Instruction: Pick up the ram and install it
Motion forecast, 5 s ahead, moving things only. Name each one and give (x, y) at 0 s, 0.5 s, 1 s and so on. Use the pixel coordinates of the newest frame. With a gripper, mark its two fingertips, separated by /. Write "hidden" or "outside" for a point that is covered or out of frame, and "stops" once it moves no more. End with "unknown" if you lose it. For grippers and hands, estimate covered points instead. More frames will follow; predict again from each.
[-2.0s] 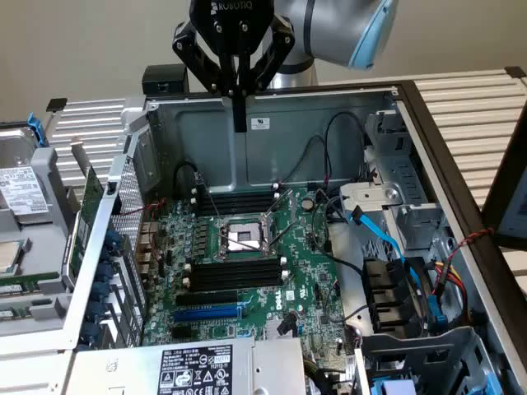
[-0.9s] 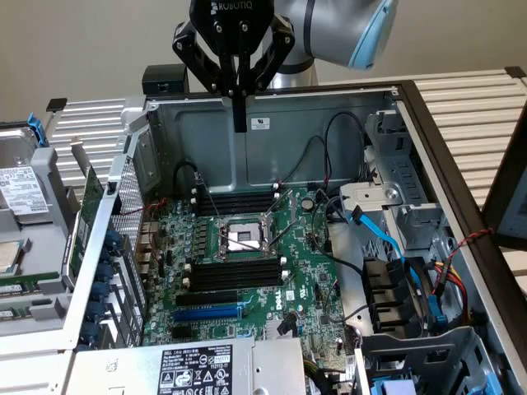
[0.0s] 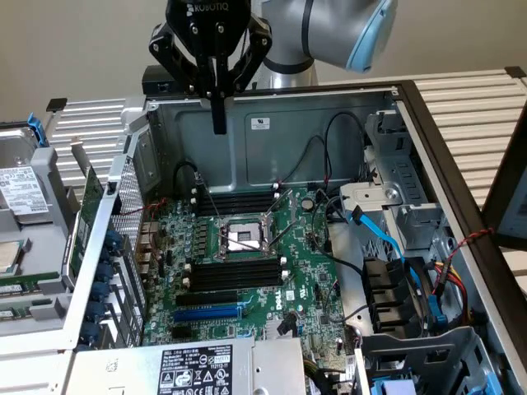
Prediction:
black Robotiq gripper: (217, 134)/(223, 133) (203, 136)/(209, 135) (186, 138)/(192, 137) (167, 140)/(173, 139) (147, 142)/(153, 141) (127, 144)/(133, 144) (108, 146)/(114, 146) (88, 149)/(94, 149) (68, 151)/(74, 151) (48, 154)/(54, 154) (28, 156)/(34, 156)

